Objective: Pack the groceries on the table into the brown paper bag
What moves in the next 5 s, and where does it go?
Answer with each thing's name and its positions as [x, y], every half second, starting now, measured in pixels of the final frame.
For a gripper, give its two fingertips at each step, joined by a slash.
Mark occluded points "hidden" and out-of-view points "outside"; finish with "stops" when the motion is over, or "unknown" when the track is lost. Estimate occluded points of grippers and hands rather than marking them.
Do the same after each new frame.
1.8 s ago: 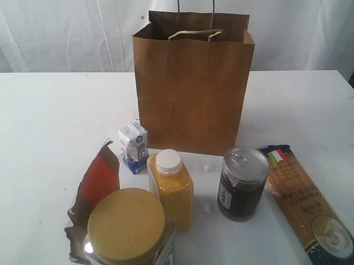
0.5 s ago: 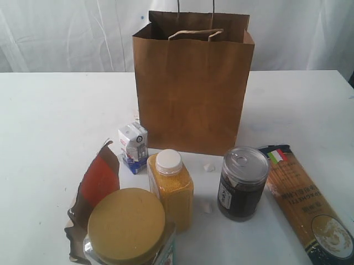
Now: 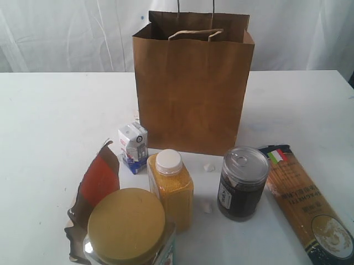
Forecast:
brown pouch with orange label: [94, 203] [94, 203] [94, 203] [94, 203] [94, 203] [85, 203] [69, 206] [51, 153] [40, 113] hidden [243, 0]
robot's left gripper: outside outside outside [55, 145]/[57, 146] [79, 142]/[110, 163] [66, 151]/[106, 168] [64, 175]/[92, 188] [49, 176]/[66, 184] [50, 5]/[69, 12] outside outside

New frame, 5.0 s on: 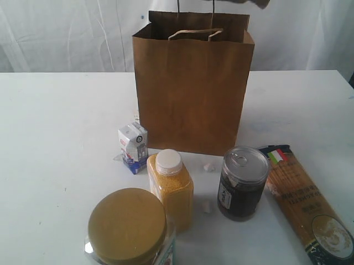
brown pouch with orange label: [243, 0] [217, 7] [207, 22] hidden hidden hidden hidden hidden hidden hidden hidden
brown paper bag: [192, 83] [192, 83] [193, 83] [199, 83] [205, 83] [209, 83] stops
robot's left gripper: outside outside outside/[206, 8] outside/[207, 18] outside/[211, 22] outside [80, 75]/[81, 76] outside outside outside outside

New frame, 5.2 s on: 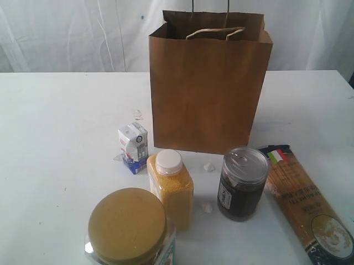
dark can with silver lid: [243, 183] [243, 183] [243, 183] [243, 183] [243, 183] [243, 183] [243, 183] [242, 185] [254, 160] [288, 117] hidden
robot's right gripper: outside outside [353, 136]/[353, 136] [336, 162]/[336, 162] [259, 154]/[274, 147] [221, 171]/[264, 147] [221, 178]/[260, 155] [224, 181]/[254, 163] [238, 162]/[270, 142] [285, 119]/[329, 91] outside

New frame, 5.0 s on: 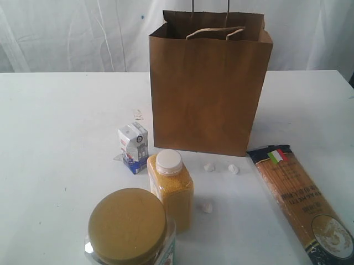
dark can with silver lid: hidden [258, 3] [272, 0] [265, 3] [230, 2] [237, 19] [235, 29] hidden hidden hidden hidden
robot's right gripper: outside outside outside outside outside [221, 7]/outside [219, 20]/[257, 6] [217, 25]/[258, 8] [217, 10]/outside outside outside

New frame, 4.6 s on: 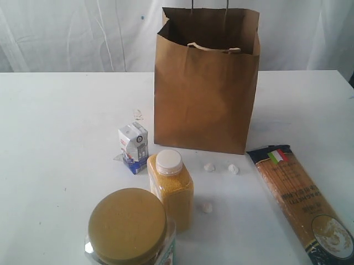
robot's left gripper: outside outside outside outside outside outside outside outside outside [34, 123]/[37, 124] outside

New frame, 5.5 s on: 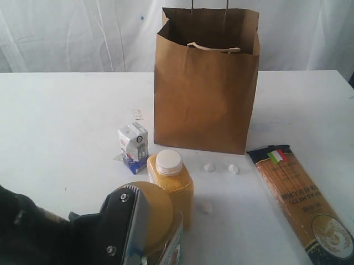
clear jar with gold lid: [139, 235] [125, 187] stops
yellow grain bottle with white cap: [171, 191] [179, 172] stops
robot's left gripper: outside [150, 205]/[152, 208] [157, 182]/[158, 186] [60, 160]/[62, 160] [35, 179]/[37, 178] [47, 195]/[57, 231] [79, 126]/[95, 138] [87, 159]/[97, 184] [88, 128]/[93, 158] [86, 123]/[91, 150] [88, 115]/[93, 135]

